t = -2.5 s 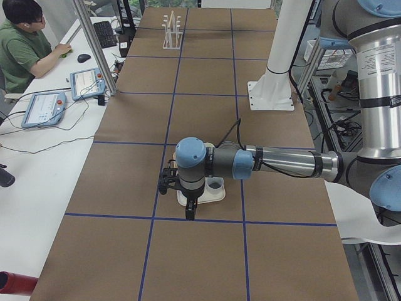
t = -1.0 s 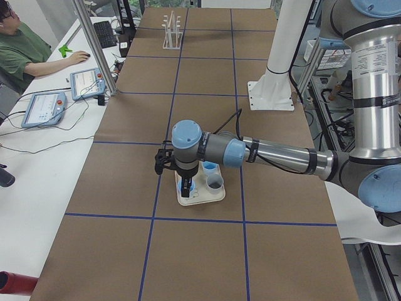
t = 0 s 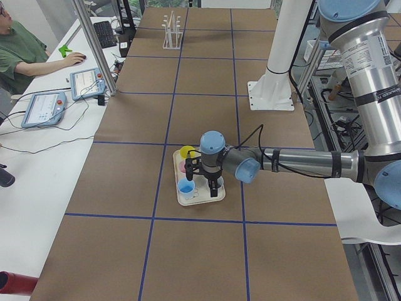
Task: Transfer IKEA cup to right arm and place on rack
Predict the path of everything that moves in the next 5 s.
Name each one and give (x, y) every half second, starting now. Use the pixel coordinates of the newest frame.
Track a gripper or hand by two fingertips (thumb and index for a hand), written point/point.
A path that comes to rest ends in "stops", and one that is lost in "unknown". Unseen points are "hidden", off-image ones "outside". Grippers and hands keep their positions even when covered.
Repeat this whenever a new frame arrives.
grey cup: (215, 184) (215, 184) (215, 184) (215, 183) (215, 182) (201, 172) (177, 156) (164, 133) (161, 106) (165, 81) (169, 61)
hand on the right: outside outside outside outside (54, 40)/(60, 44) (68, 36)/(74, 38) (91, 30)/(98, 29) (101, 27)/(109, 25) stops
robot's left gripper: (213, 194)/(211, 176) (216, 196)/(215, 178) (216, 197)/(215, 182) (216, 195)/(215, 184) (217, 188)/(217, 187) (214, 190)/(214, 189) (186, 169)/(186, 168) (164, 137)/(164, 137) (167, 109)/(166, 108) (171, 82)/(171, 82) (176, 67)/(175, 67)
robot's right gripper: (191, 7)/(190, 3) (191, 8)/(190, 4) (191, 8)/(190, 4) (191, 8)/(190, 4) (190, 7)/(190, 3) (187, 5)/(187, 2) (180, 9)/(180, 6) (172, 17)/(174, 14) (167, 27)/(170, 25) (165, 32)/(170, 37) (169, 30)/(175, 40)

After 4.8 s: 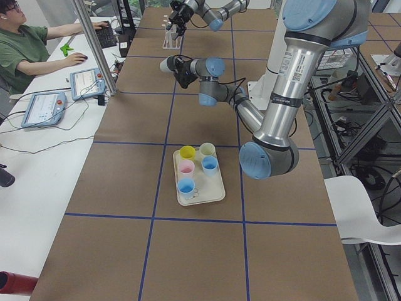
grey cup: (167, 65) (171, 55) (175, 50) (178, 46) (181, 44) (182, 42) (181, 40) (177, 34) (172, 21) (167, 8) hidden
hand on the left: (81, 54)/(88, 57) (81, 54)/(88, 57) (81, 54)/(88, 57) (71, 45)/(77, 48) (44, 23)/(49, 24) (24, 10)/(23, 8) (14, 3)/(13, 0) (23, 7)/(26, 6) (44, 27)/(48, 27) (64, 46)/(70, 48) (64, 44)/(69, 48)
hand on the right: (101, 28)/(109, 25) (100, 28)/(108, 25) (100, 30)/(107, 28) (98, 31)/(105, 31) (96, 30)/(102, 28) (96, 29)/(103, 28) (96, 29)/(103, 28) (86, 28)/(92, 26) (49, 23)/(50, 18) (12, 17)/(8, 9) (18, 11)/(13, 5)
robot's left gripper: (175, 71)/(175, 71) (177, 60)/(177, 60) (181, 53)/(181, 53) (185, 52)/(185, 52) (187, 49)/(187, 49) (188, 46)/(188, 46) (189, 45)/(188, 43) (191, 46)/(185, 37) (191, 52)/(184, 40) (191, 56)/(186, 41) (192, 60)/(187, 44)
robot's right gripper: (167, 30)/(173, 39) (172, 30)/(178, 42) (174, 33)/(180, 45) (175, 36)/(181, 47) (174, 37)/(181, 48) (173, 38)/(180, 49) (172, 42)/(177, 50) (164, 33)/(169, 41) (156, 16)/(160, 23) (157, 6)/(160, 8) outside

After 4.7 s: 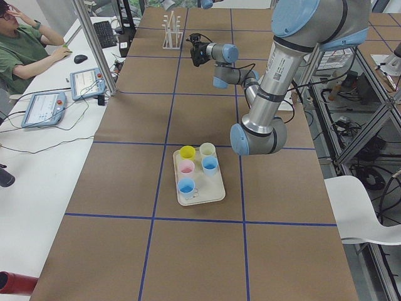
grey cup: (168, 4) hidden hidden hidden (177, 4) (176, 7) (176, 9) (177, 14) (179, 20) stops
green-handled tool: (66, 48) (64, 42) (59, 36) (54, 28) (49, 21) hidden hidden hidden hidden hidden hidden
hand on the left: (66, 48)/(72, 51) (63, 42)/(68, 46) (60, 41)/(66, 44) (58, 41)/(64, 42) (56, 41)/(63, 40) (60, 45)/(67, 45) (64, 48)/(70, 50) (65, 48)/(71, 52) (62, 49)/(68, 52) (39, 66)/(47, 69) (32, 73)/(40, 74)
hand on the right: (9, 14)/(6, 8) (23, 9)/(18, 3) (28, 7)/(23, 2) (31, 6)/(27, 1) (34, 6)/(31, 1) stops
robot's left gripper: (192, 57)/(187, 41) (192, 63)/(187, 47) (192, 67)/(187, 51) (193, 69)/(188, 53) (193, 70)/(188, 54) (193, 70)/(188, 55) (193, 72)/(188, 57) (193, 73)/(188, 58) (193, 73)/(188, 57) (187, 83)/(182, 67) (182, 120)/(180, 103)
robot's right gripper: (160, 2)/(163, 2) outside (173, 1)/outside (176, 5)/(178, 0) (173, 7)/(175, 2) (170, 10)/(173, 4) (170, 12)/(172, 7) (170, 14)/(173, 7) (171, 14)/(173, 7) (172, 11)/(174, 6) (174, 9)/(176, 8)

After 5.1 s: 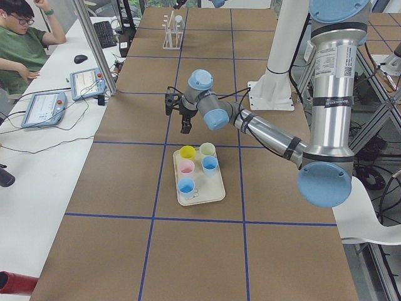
light blue cup: (210, 166) (210, 166) (210, 166) (210, 166) (210, 166) (211, 166) (210, 161) (196, 132) (181, 104) (175, 84) (176, 74)
robot's left gripper: (182, 131)/(181, 114) (191, 173)/(192, 156) (200, 180)/(199, 162) (209, 177)/(208, 161) (212, 174)/(211, 166) (212, 171)/(212, 170) (213, 170)/(213, 169) (207, 154)/(207, 153) (189, 123)/(189, 122) (176, 83)/(176, 82) (181, 62)/(180, 62)
robot's right gripper: (174, 9)/(177, 9) (177, 17)/(180, 20) (180, 24)/(183, 26) (181, 26)/(183, 28) (181, 27)/(183, 29) (180, 27)/(183, 29) (180, 26)/(182, 28) (180, 26)/(183, 28) (180, 26)/(183, 28) (179, 22)/(182, 27) (179, 22)/(183, 29)

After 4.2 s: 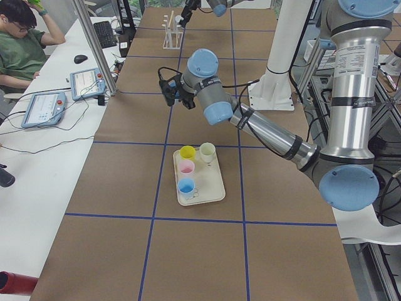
light blue cup: (174, 90) (175, 79) (176, 69) (177, 59) (176, 56) (178, 54) (182, 53) (185, 52) (182, 48) (177, 44) (170, 30)
green-handled tool: (34, 2) hidden hidden hidden (43, 4) stops
hand on the right: (30, 4)/(28, 0) (31, 5)/(28, 0) (32, 5)/(29, 0) (33, 6)/(30, 1) (34, 5)/(31, 1) (35, 5)/(32, 1) (35, 4)/(32, 0) stops
robot's left gripper: (181, 101)/(181, 101) (178, 70)/(177, 69) (182, 61)/(182, 60) (183, 65)/(183, 65) (181, 61)/(181, 61) (183, 59)/(183, 59) (188, 58)/(188, 58) (191, 57)/(191, 56) (191, 56)/(191, 56) (194, 56)/(189, 50) (196, 58)/(191, 45)
robot's right gripper: (180, 25)/(182, 28) (179, 21)/(182, 27) (179, 23)/(182, 31) (180, 33)/(184, 43) (182, 38)/(187, 49) (180, 39)/(185, 51) (177, 43)/(183, 55) (177, 46)/(183, 57) (177, 48)/(183, 57) (173, 45)/(177, 53) (160, 27)/(163, 34)

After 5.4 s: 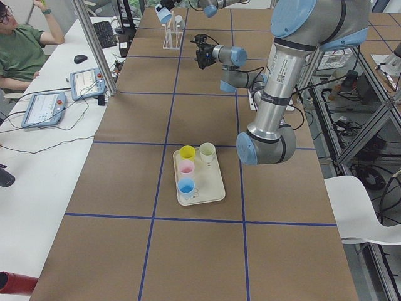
light blue cup: (163, 14) (168, 14) (173, 15) (178, 15) (178, 15) (178, 15) (177, 14) (176, 15) stops
green-handled tool: (41, 2) hidden hidden hidden (35, 1) (34, 2) (32, 2) (34, 2) (35, 3) stops
hand on the right: (36, 4)/(33, 1) (35, 5)/(32, 1) (34, 6)/(32, 2) (33, 7)/(30, 2) (29, 7)/(26, 2) (24, 8)/(21, 4) (20, 10)/(17, 5) stops
robot's left gripper: (195, 58)/(192, 42) (193, 66)/(190, 49) (192, 73)/(189, 56) (191, 73)/(189, 57) (192, 74)/(189, 58) (192, 75)/(189, 59) (192, 75)/(190, 59) stops
robot's right gripper: (157, 11)/(159, 15) (163, 3)/(166, 1) (171, 10)/(174, 5) (174, 17)/(177, 11) (174, 16)/(176, 10) (173, 16)/(176, 10) (173, 16)/(175, 9) (172, 18)/(174, 11) stops

